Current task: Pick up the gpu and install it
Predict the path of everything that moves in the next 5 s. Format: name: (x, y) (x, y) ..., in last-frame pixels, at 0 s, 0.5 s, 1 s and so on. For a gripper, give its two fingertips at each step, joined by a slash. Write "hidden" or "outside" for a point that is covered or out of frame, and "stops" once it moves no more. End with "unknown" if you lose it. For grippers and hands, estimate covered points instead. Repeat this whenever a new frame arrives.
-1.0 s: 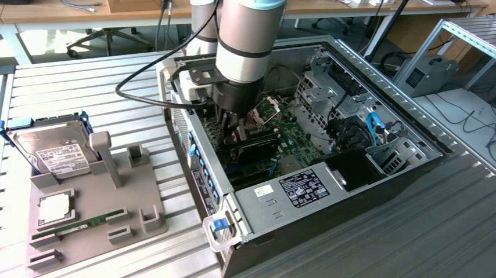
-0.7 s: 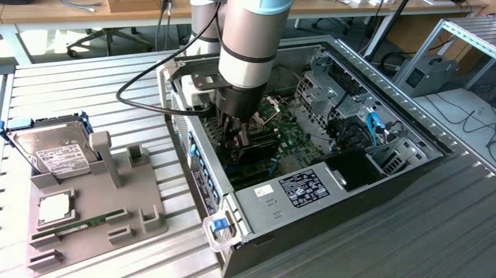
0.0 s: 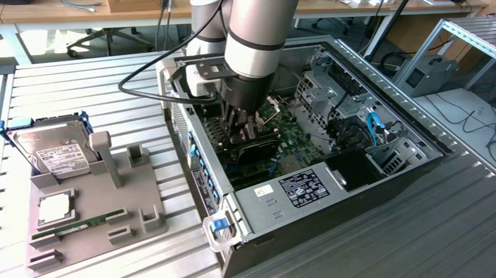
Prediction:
gripper: (231, 146)/(231, 146) (231, 147)/(231, 147) (231, 149)/(231, 150) (230, 151)/(230, 151) (230, 151)/(230, 152) (230, 151)/(231, 151) (231, 148)/(231, 148) (232, 144)/(233, 144) (243, 140)/(243, 140) (253, 137)/(253, 137) (262, 134)/(262, 135)

